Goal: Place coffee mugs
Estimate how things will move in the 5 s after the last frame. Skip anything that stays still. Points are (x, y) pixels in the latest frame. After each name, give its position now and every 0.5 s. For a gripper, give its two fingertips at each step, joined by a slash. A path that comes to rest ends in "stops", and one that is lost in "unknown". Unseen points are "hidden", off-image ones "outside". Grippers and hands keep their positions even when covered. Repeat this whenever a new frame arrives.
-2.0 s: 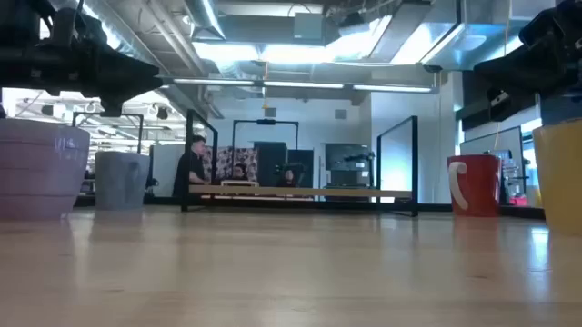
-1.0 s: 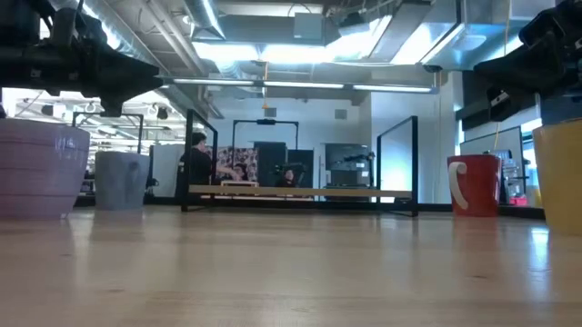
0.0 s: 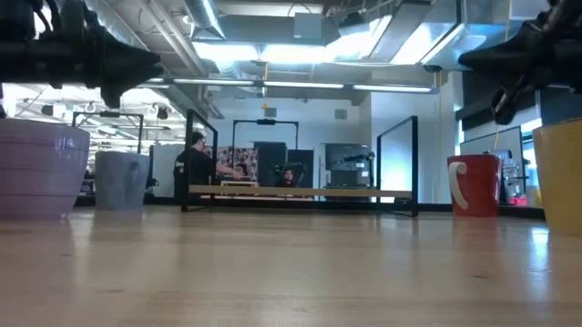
yellow mug with white handle: (575, 177) (575, 177) (575, 177) (575, 177) (575, 177) (575, 177) (575, 177) (575, 177) (575, 177) (559, 168) (488, 155)
robot's left gripper: (163, 66)/(160, 56) (156, 38)/(152, 23) (157, 29)/(152, 15) (157, 31)/(153, 16) (160, 40)/(157, 25) (161, 44)/(158, 30) (162, 49)/(159, 35) (163, 52)/(160, 39) stops
robot's right gripper: (459, 61)/(459, 61) (457, 54)/(457, 54) (435, 34)/(435, 34) (426, 20)/(426, 20) (479, 54)/(479, 54) (533, 78)/(537, 81) (550, 69)/(580, 90) (556, 108)/outside (557, 151)/(572, 153) (556, 152)/(557, 152) (452, 128)/(452, 128)

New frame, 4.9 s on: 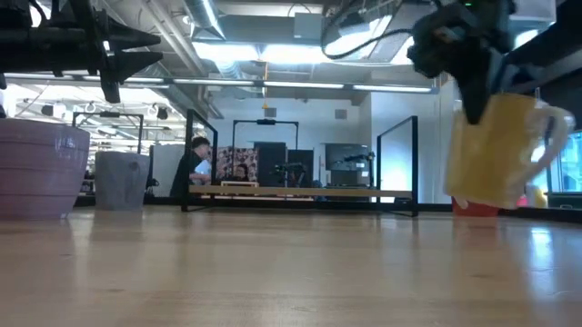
yellow mug with white handle: (498, 152) (447, 169) (436, 176) (434, 177) (434, 177) (434, 177) (432, 177) (430, 176) (388, 141) (346, 99) (355, 117)
robot's left gripper: (162, 53)/(161, 40) (162, 54)/(161, 41) (162, 54)/(161, 41) (163, 58)/(162, 44) (164, 72)/(164, 58) (164, 73)/(164, 60) stops
robot's right gripper: (468, 126)/(469, 126) (424, 150)/(425, 151) (402, 158)/(409, 160) (394, 76)/(412, 85) (479, 60)/(498, 79) (470, 130)/(490, 145) (441, 157)/(464, 165) (453, 169)/(456, 170) (406, 123)/(409, 124) (349, 83)/(353, 84) (349, 107)/(352, 108)

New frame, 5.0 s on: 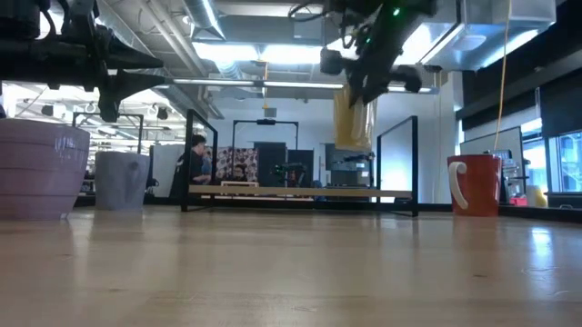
yellow mug with white handle: (355, 117) (348, 147) (344, 157) (351, 162) (356, 163) stops
robot's right gripper: (349, 107)/(352, 108) (341, 136)/(344, 136) (339, 146)/(341, 147) (344, 150)/(347, 151) (348, 152)/(353, 152) (346, 154)/(361, 154) (345, 155)/(360, 156) (343, 120)/(357, 120) (331, 130)/(341, 126) (341, 144)/(348, 138) (354, 146)/(359, 138)

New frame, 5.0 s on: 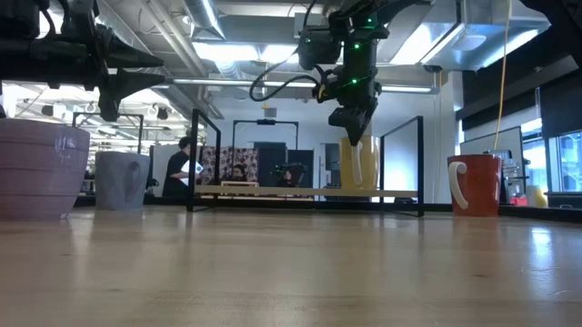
robot's left gripper: (165, 77)/(163, 63) (165, 77)/(163, 63) (165, 77)/(163, 63) (165, 73)/(163, 59) (165, 73)/(163, 59) (165, 72)/(163, 59) (165, 75)/(164, 61) (164, 87)/(165, 74) stops
robot's right gripper: (354, 146)/(359, 138) (366, 147)/(369, 139) (333, 120)/(340, 114) (345, 148)/(350, 139) (359, 149)/(361, 140) (343, 114)/(349, 108) (397, 68)/(408, 68) (438, 112)/(451, 112) (447, 148)/(460, 149) (445, 171)/(458, 170) (452, 174)/(453, 174)

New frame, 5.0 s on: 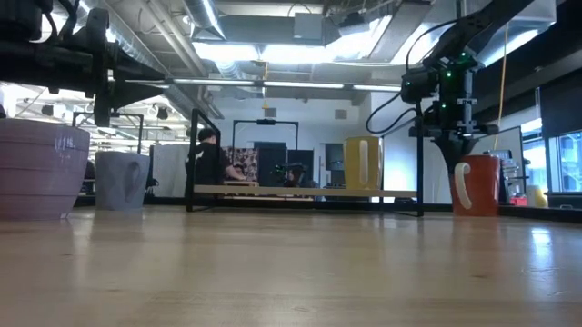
red mug with white handle: (474, 185) (473, 157) (450, 111) (387, 69) (356, 108) (336, 155) (326, 170) stops
robot's left gripper: (163, 89)/(165, 77) (163, 89)/(165, 77) (163, 89)/(165, 77) (164, 86)/(164, 73) (164, 92)/(164, 79) (162, 86)/(160, 71) (160, 78)/(156, 62) (160, 78)/(156, 62) (157, 73)/(150, 57) stops
robot's right gripper: (452, 174)/(453, 174) (455, 159)/(456, 159) (432, 98)/(433, 98) (381, 44)/(381, 44) (354, 79)/(354, 79) (326, 132)/(326, 132) (313, 143)/(314, 144) (305, 115)/(314, 126) (351, 73)/(369, 84) (353, 126)/(379, 138) (338, 163)/(356, 167)

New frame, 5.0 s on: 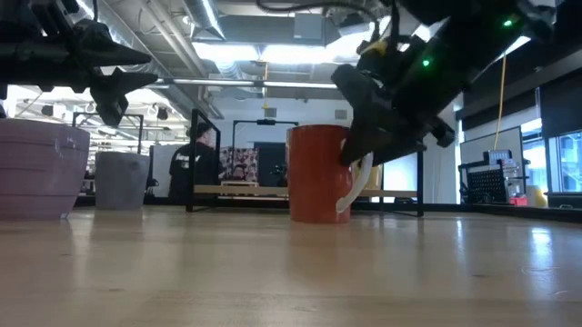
red mug with white handle: (324, 174) (312, 173) (306, 112) (308, 128) (310, 144) (314, 153) (318, 159) (322, 162) stops
robot's right gripper: (338, 163)/(356, 167) (328, 165)/(331, 166) (309, 103)/(312, 104) (302, 117)/(305, 118) (303, 137)/(305, 137) (309, 147)/(312, 147) (311, 153)/(314, 153) (309, 154)/(317, 154) (308, 152)/(324, 150) (306, 125)/(323, 124) (247, 5)/(266, 24)

